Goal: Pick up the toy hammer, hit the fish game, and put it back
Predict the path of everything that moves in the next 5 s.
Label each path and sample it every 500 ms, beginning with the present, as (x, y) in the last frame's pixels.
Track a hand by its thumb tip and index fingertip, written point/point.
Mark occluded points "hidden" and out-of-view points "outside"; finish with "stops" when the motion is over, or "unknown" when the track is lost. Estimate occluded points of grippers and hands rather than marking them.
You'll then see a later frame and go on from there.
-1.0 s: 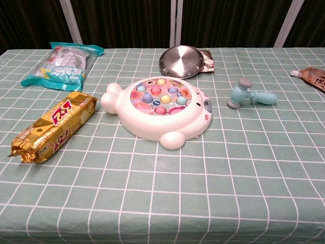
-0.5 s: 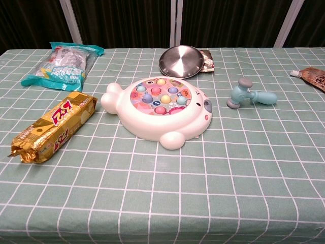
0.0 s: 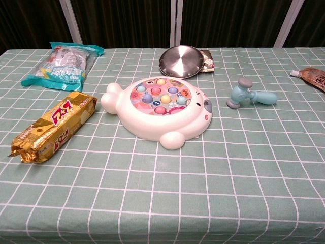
light blue toy hammer: (250, 95) (250, 95) (250, 95) (250, 95) (250, 95) (249, 93) (248, 69) (212, 73) (200, 84) (190, 75) (178, 69)
silver and black robot hand: outside (287, 89)/(273, 72) (255, 95)/(248, 85) (251, 97)/(249, 89) (248, 98)/(248, 91) (246, 96)/(247, 89) (248, 74)/(248, 65) (213, 78)/(210, 68) (199, 88)/(195, 78) (188, 78)/(186, 70) (175, 73)/(174, 65)

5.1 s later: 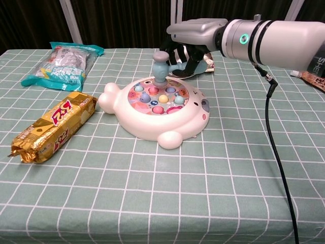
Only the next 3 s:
light blue toy hammer: (175, 68) (174, 68) (227, 72) (242, 85) (244, 93) stops
silver and black robot hand: (173, 72)/(171, 64) (171, 73)/(170, 64) (224, 77)/(225, 68) (241, 87)/(240, 80) (246, 90)/(241, 86) (255, 84)/(244, 80) outside

